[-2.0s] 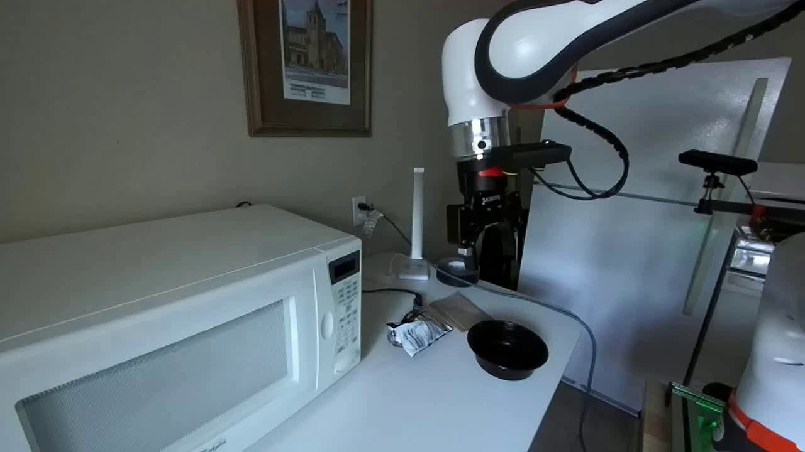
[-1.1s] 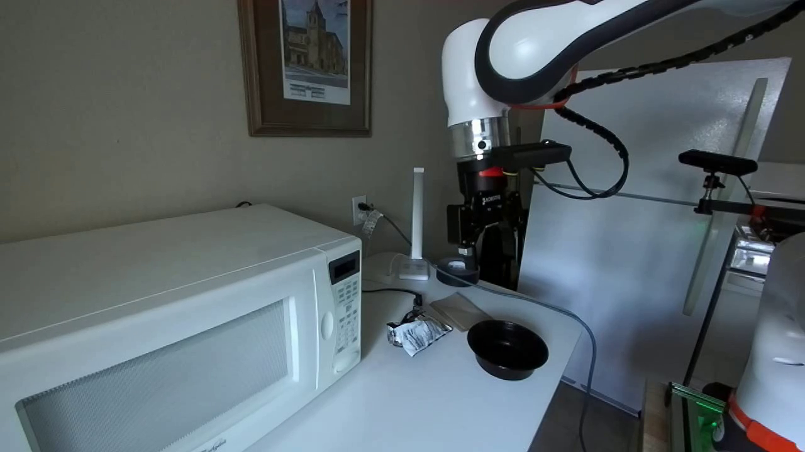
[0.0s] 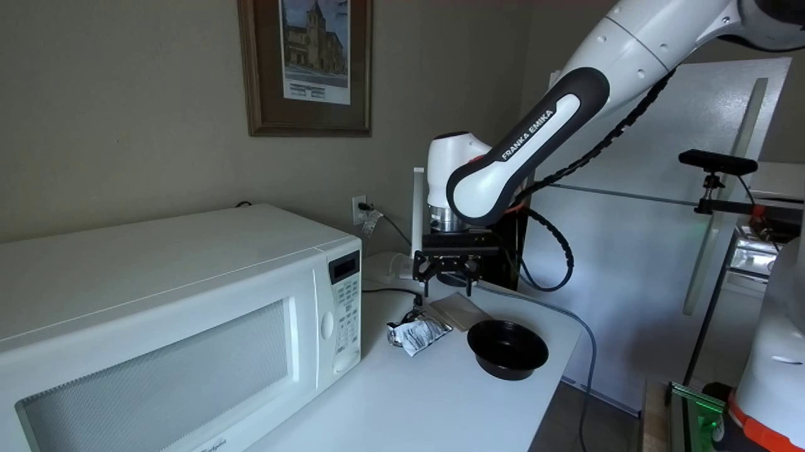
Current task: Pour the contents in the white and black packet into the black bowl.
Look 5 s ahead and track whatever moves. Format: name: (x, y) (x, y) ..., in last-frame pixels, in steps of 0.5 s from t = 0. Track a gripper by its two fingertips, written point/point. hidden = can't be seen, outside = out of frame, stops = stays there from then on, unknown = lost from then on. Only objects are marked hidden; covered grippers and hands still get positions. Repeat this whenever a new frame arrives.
white and black packet: (419, 333) (419, 333) (419, 333) (419, 333) (419, 336) (415, 333) (415, 311) (438, 284) (465, 280) (493, 281) (508, 288)
gripper: (467, 295)/(428, 296) (464, 304)/(428, 303) (451, 319)/(416, 316) (442, 324)/(407, 319) (430, 330)/(408, 327) (417, 325)/(414, 325) (415, 304)/(414, 304) (435, 273)/(434, 273) (470, 264)/(470, 264) (493, 267)/(492, 267) (507, 273)/(506, 273)

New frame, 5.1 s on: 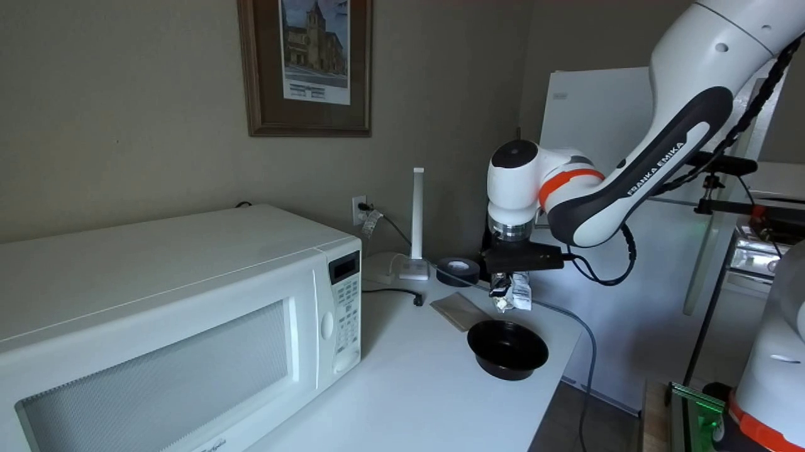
white and black packet: (511, 290) (521, 299) (525, 297) (520, 295) (518, 293) hidden hidden (514, 299) (490, 311) (460, 315) (444, 321)
small pale food piece: hidden hidden hidden hidden hidden (509, 353) (525, 365) hidden hidden hidden hidden
gripper: (508, 275)/(508, 275) (516, 283)/(516, 283) (520, 279)/(520, 279) (506, 277)/(506, 278) (511, 280)/(511, 280) (514, 278)/(513, 278) (511, 275)/(511, 275) (511, 285)/(511, 285) (489, 293)/(489, 293) (459, 302)/(459, 302) (440, 314)/(440, 314)

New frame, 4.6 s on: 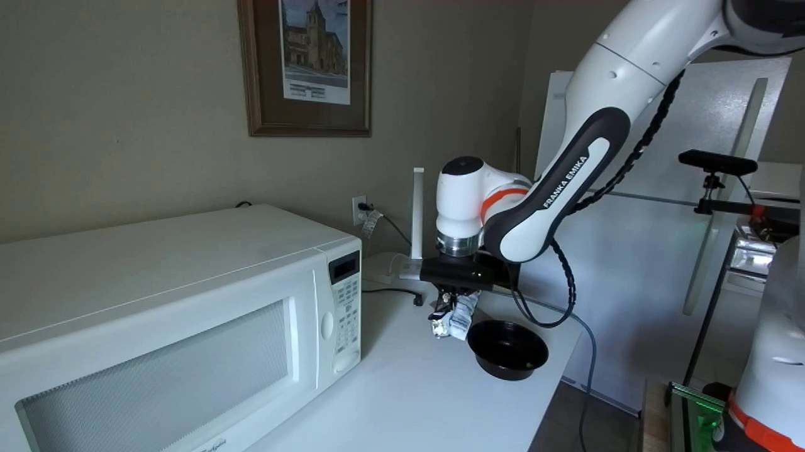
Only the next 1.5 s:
white and black packet: (454, 316) (442, 323) (434, 328) (435, 331)
gripper: (454, 304)/(453, 303) (439, 315)/(438, 315) (435, 318)/(427, 317) (439, 303)/(413, 295)

